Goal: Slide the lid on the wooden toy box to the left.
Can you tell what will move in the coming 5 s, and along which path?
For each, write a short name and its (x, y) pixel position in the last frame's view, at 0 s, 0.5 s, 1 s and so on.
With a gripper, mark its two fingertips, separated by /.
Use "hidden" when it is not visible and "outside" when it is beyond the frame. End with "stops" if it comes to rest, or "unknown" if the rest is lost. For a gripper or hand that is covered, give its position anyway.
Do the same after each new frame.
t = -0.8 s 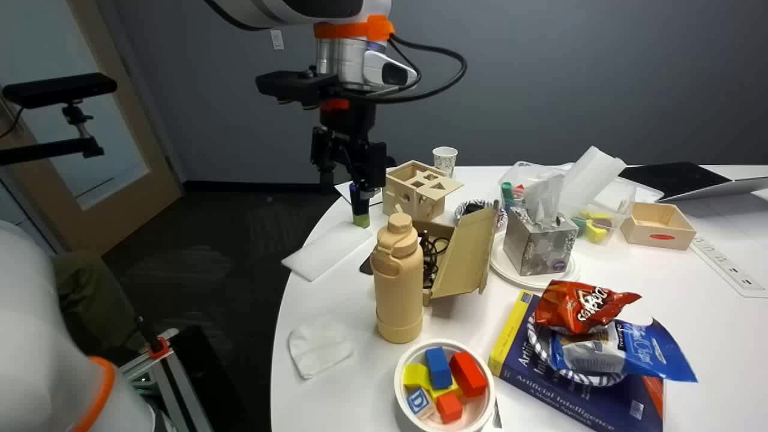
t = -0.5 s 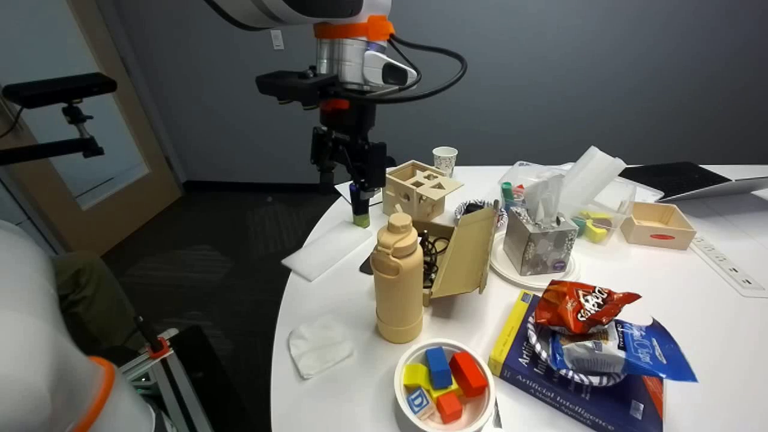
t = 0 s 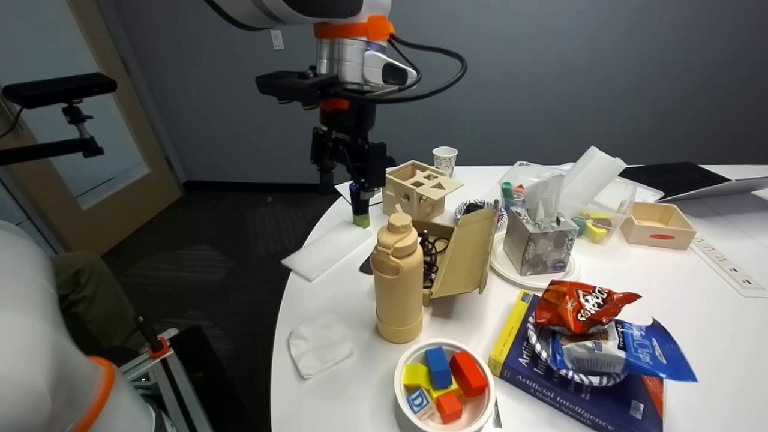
gripper: (362, 215)/(329, 198) (364, 206)/(334, 188) (381, 137)/(366, 121) (450, 144)/(445, 124) (459, 163)/(467, 146) (455, 181)/(466, 166) (455, 183)/(466, 168) (454, 195)/(465, 180) (454, 204)/(464, 189) (450, 205)/(459, 190) (446, 202)/(454, 188)

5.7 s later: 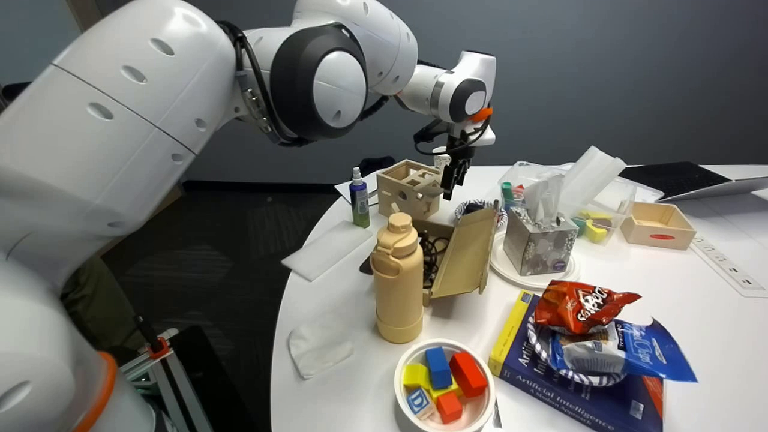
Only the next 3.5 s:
gripper: (448, 200)/(459, 187) (446, 208)/(459, 196) (439, 207)/(452, 195) (434, 204)/(447, 192) (429, 203)/(441, 192) (427, 203)/(438, 193) (425, 201)/(434, 191) (424, 201)/(432, 190)

